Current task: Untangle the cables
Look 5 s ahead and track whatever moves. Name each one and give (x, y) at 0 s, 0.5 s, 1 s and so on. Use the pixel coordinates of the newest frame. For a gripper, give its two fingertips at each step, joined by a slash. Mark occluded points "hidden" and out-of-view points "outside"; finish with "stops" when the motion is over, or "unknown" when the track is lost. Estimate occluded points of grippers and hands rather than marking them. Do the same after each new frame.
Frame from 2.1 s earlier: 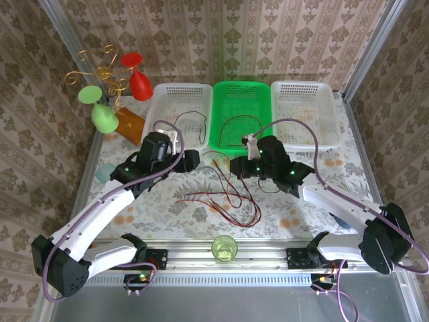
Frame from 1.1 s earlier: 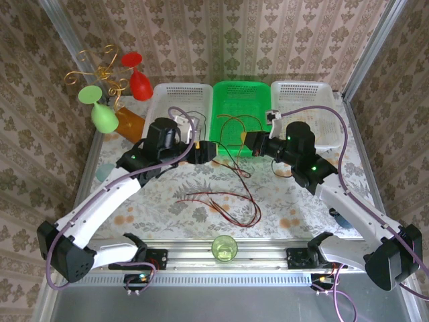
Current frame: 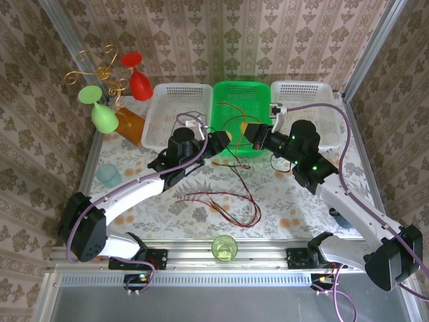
black cable: (227, 148) (216, 138) (198, 141) (164, 151) (167, 136) (164, 78) (175, 93) (181, 128) (180, 131) (176, 131) (181, 131)
red cable: (237, 139) (253, 130) (269, 136) (320, 138) (323, 150) (321, 154) (319, 154) (319, 154) (318, 151) stops
robot's left gripper: (227, 137)/(231, 135) (218, 132)/(219, 132) (194, 134)/(195, 134) (158, 134)/(159, 134) (160, 125)/(160, 125) (165, 56)/(166, 56) (166, 43)/(166, 43) (190, 119)/(191, 119) (179, 119)/(179, 119) (171, 110)/(171, 110) (183, 123)/(184, 123)
robot's right gripper: (243, 124)/(243, 124) (264, 120)/(265, 120) (303, 123)/(304, 123) (338, 131)/(338, 131) (344, 133)/(345, 133) (339, 132)/(339, 132) (337, 132)/(337, 132) (336, 131)/(336, 131) (336, 132)/(336, 132) (333, 132)/(334, 132) (332, 131)/(332, 132)

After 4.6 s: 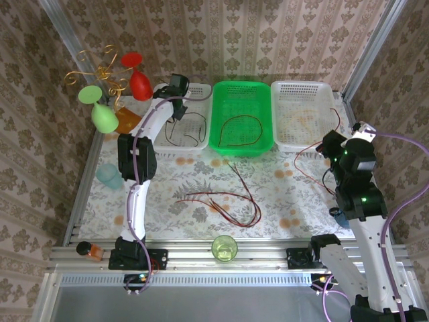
black cable: (176, 131) (182, 131) (186, 127) (188, 126) stops
red cable: (316, 151) (316, 151) (316, 150) (296, 109) (279, 90) (263, 104) (247, 119) (238, 127) stops
robot's left gripper: (171, 110)/(171, 110) (184, 124)/(187, 126) (176, 106)/(187, 113) (180, 113)/(193, 118) (196, 144)/(210, 150) (181, 150)/(196, 154) (180, 158)/(195, 162) (181, 159)/(196, 163) (186, 162)/(200, 167) (189, 175)/(203, 178) (192, 177)/(207, 179)
robot's right gripper: (333, 131)/(333, 132) (332, 131)/(332, 131) (331, 130)/(331, 130) (325, 90)/(325, 91) (285, 47)/(286, 47) (251, 67)/(252, 67) (243, 125)/(243, 125) (245, 131)/(250, 131) (246, 126)/(262, 126) (257, 178)/(266, 177) (253, 189)/(259, 190)

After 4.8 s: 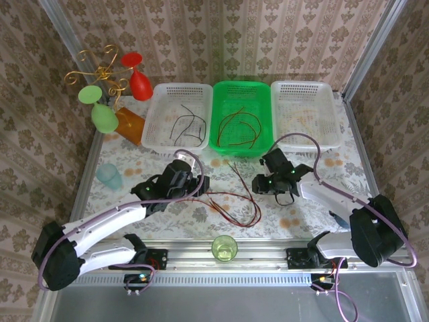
black cable: (239, 200) (239, 200) (239, 200) (239, 195) (239, 190) (239, 184) (237, 176) (236, 172) (236, 168) (231, 158) (208, 147)
red cable: (229, 201) (229, 201) (229, 201) (229, 198) (228, 194) (228, 190) (229, 178) (230, 173) (230, 171) (237, 167) (256, 155)
robot's left gripper: (192, 176)/(206, 179) (192, 177)/(207, 179) (192, 176)/(206, 179) (191, 176)/(206, 179) (190, 171)/(205, 173) (208, 157)/(220, 158) (222, 153)/(233, 155) (230, 149)/(240, 149) (234, 148)/(241, 146) (229, 141)/(230, 141) (200, 138)/(201, 138)
robot's right gripper: (255, 187)/(261, 187) (252, 194)/(257, 195) (250, 194)/(254, 195) (250, 195)/(250, 195) (249, 186)/(249, 186) (248, 170)/(248, 170) (246, 155)/(246, 155) (246, 151)/(246, 151) (246, 150)/(246, 150) (255, 146)/(255, 146) (282, 142)/(282, 143)

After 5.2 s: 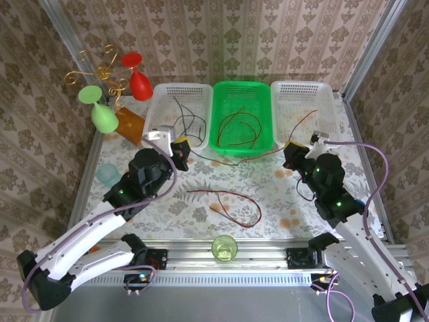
black cable: (195, 142) (154, 146) (158, 148) (164, 149) (165, 148) (166, 146) (167, 144) (172, 109) (174, 84) (183, 123) (184, 129)
red cable: (267, 149) (296, 143) (292, 115) (269, 90) (248, 96) (244, 114) (239, 131) stops
robot's left gripper: (187, 138)/(187, 138) (154, 142)/(154, 142) (155, 143)/(155, 143) (164, 145)/(164, 145) (166, 147)/(166, 147) (166, 147)/(166, 147) (167, 141)/(167, 141) (172, 108)/(172, 108) (171, 69)/(171, 69) (186, 107)/(186, 107) (186, 124)/(186, 124)
robot's right gripper: (288, 141)/(289, 142) (307, 134)/(308, 134) (305, 99)/(305, 99) (283, 52)/(284, 52) (245, 87)/(245, 87) (234, 136)/(235, 136) (231, 134)/(241, 131) (237, 118)/(252, 114) (254, 135)/(270, 132) (261, 138)/(277, 134) (263, 144)/(279, 140)

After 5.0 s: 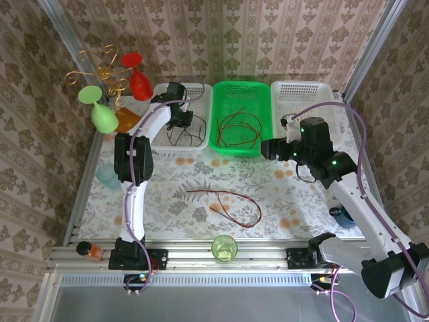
black cable: (233, 207) (233, 207) (233, 207) (233, 207) (233, 207) (233, 207) (233, 207) (233, 207) (228, 189) (230, 175) (234, 164)
red cable: (233, 205) (233, 205) (233, 205) (233, 205) (233, 205) (233, 205) (233, 205) (233, 205) (228, 187) (230, 173) (235, 162)
robot's left gripper: (186, 124)/(186, 124) (187, 122)/(195, 122) (189, 104)/(202, 106) (179, 143)/(192, 144) (161, 165)/(173, 162) (156, 176)/(167, 170) (153, 178)/(163, 171) (154, 171)/(163, 165) (172, 138)/(181, 135) (196, 125)/(204, 124) (225, 120)/(229, 122)
robot's right gripper: (263, 144)/(279, 141) (263, 149)/(280, 146) (260, 156)/(275, 154) (236, 186)/(246, 175) (218, 197)/(221, 182) (207, 197)/(207, 185) (205, 196)/(205, 189) (205, 190)/(205, 190) (205, 155)/(205, 154) (227, 136)/(227, 135) (240, 127)/(240, 127)

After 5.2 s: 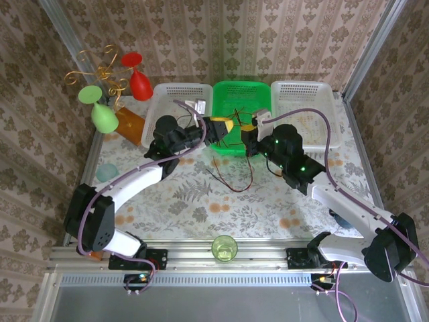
black cable: (236, 160) (236, 161) (236, 161) (237, 161) (237, 162) (238, 163) (239, 164) (238, 168) stops
red cable: (237, 158) (237, 158) (238, 158) (238, 158) (238, 159) (239, 160) (240, 162) (240, 166) stops
robot's left gripper: (229, 120)/(233, 123) (230, 118)/(233, 121) (234, 118)/(237, 120) (236, 117)/(236, 118) (234, 117)/(234, 117) (234, 118)/(234, 118) (236, 120)/(236, 120) (235, 132)/(236, 132) stops
robot's right gripper: (242, 128)/(242, 128) (242, 128)/(242, 128) (240, 130)/(241, 130) (240, 131)/(240, 131) (241, 130)/(241, 130) (242, 130)/(242, 130) (242, 131)/(242, 131) (250, 123)/(258, 121) (238, 124)/(242, 122) (235, 127)/(237, 127) (234, 127)/(236, 127)

